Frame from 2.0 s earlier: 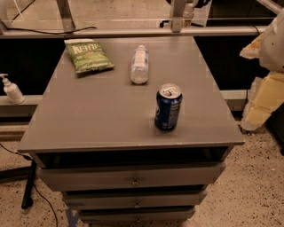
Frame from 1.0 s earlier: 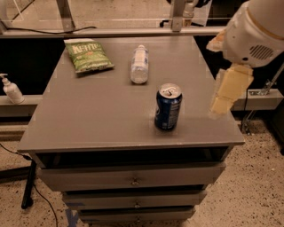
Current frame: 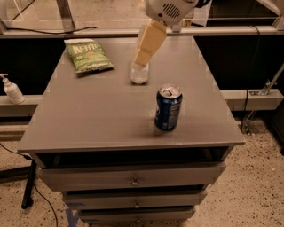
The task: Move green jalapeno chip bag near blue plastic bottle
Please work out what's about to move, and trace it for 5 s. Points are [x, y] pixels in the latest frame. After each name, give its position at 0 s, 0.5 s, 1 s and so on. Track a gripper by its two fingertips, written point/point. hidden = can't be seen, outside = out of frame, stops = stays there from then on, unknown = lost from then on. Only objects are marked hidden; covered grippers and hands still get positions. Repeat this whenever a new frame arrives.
robot gripper: [136, 68]/[136, 8] [128, 66]/[129, 7] [120, 64]/[122, 6] [111, 62]/[112, 8] [102, 60]/[103, 10] [100, 61]/[102, 13] [95, 61]/[100, 17] [98, 66]/[103, 25] [100, 70]/[105, 33] [97, 71]/[100, 43] [93, 67]/[96, 54]

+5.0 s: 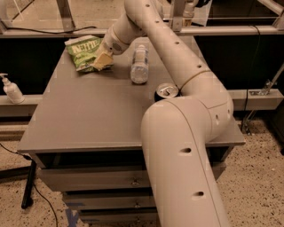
green jalapeno chip bag: [88, 54] [92, 47] [100, 34] [115, 18] [137, 8] [153, 12] [169, 17] [165, 30] [164, 40] [164, 46] [163, 48]
robot gripper: [93, 67]/[96, 54] [97, 60]/[100, 50] [106, 45]/[108, 35] [120, 31]/[122, 20] [142, 21]/[144, 11] [157, 25]/[159, 15] [173, 29]/[175, 19] [171, 42]/[173, 32] [171, 51]/[172, 41] [171, 57]/[173, 46] [170, 60]/[172, 49]

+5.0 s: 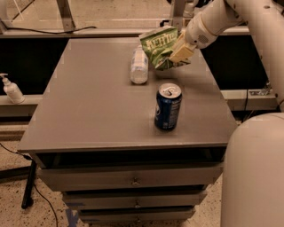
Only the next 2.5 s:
green jalapeno chip bag: [163, 48] [162, 51] [162, 59] stops
robot gripper: [170, 60]/[172, 49] [169, 63]/[171, 46] [169, 72]/[170, 39] [169, 74]/[171, 31] [166, 69]/[170, 25] [183, 57]/[189, 9]

